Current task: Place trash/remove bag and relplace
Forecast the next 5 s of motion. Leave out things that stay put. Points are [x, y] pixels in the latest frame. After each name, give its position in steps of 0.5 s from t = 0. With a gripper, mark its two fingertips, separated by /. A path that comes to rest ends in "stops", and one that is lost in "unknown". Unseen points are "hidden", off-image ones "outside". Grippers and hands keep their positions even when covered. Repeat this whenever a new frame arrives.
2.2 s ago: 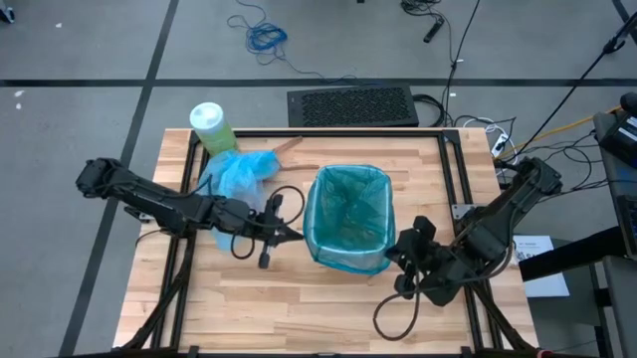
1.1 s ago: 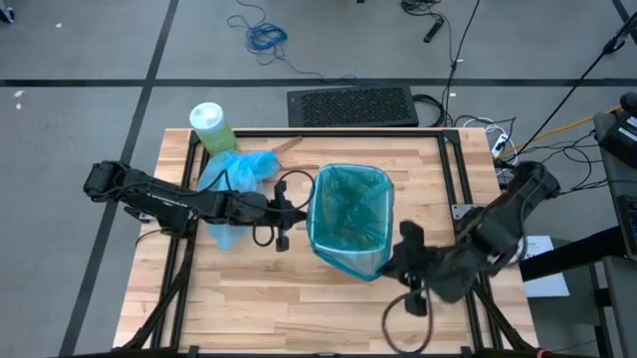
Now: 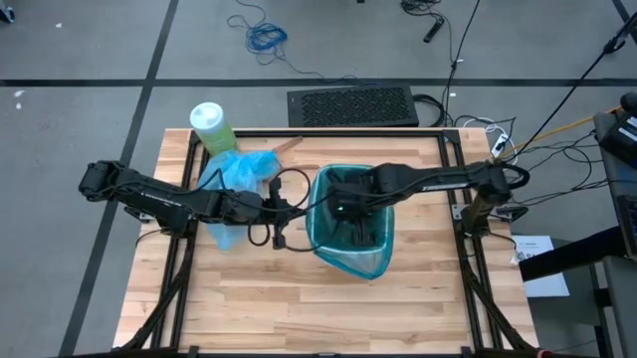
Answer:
robot's left gripper: [308, 213]/[308, 213] [307, 214]/[307, 214] [307, 214]/[307, 214] [307, 213]/[307, 213] [307, 213]/[307, 213] [308, 212]/[308, 212] [308, 212]/[308, 212] [307, 211]/[307, 211] [307, 210]/[307, 210] [305, 207]/[305, 207] [290, 206]/[290, 206]
robot's right gripper: [351, 214]/[351, 214] [352, 209]/[352, 209] [364, 200]/[364, 200] [358, 210]/[358, 210] [355, 214]/[355, 214] [354, 224]/[354, 224] [344, 218]/[344, 218] [342, 224]/[342, 224] [350, 212]/[350, 212] [368, 192]/[368, 192] [400, 207]/[400, 207]

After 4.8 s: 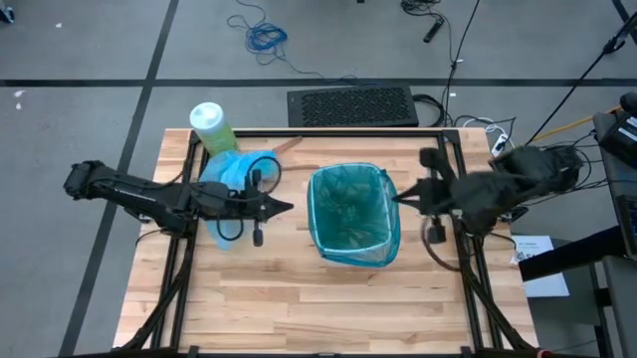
robot's left gripper: [294, 207]/[294, 207] [291, 199]/[291, 199] [292, 177]/[292, 177] [278, 170]/[278, 170] [258, 178]/[258, 178] [264, 191]/[264, 191] [253, 200]/[253, 200] [252, 199]/[252, 199] [251, 194]/[251, 194] stops
robot's right gripper: [392, 197]/[392, 197] [402, 206]/[402, 206] [407, 192]/[407, 192] [413, 182]/[413, 182] [413, 188]/[413, 188] [401, 191]/[401, 191] stops

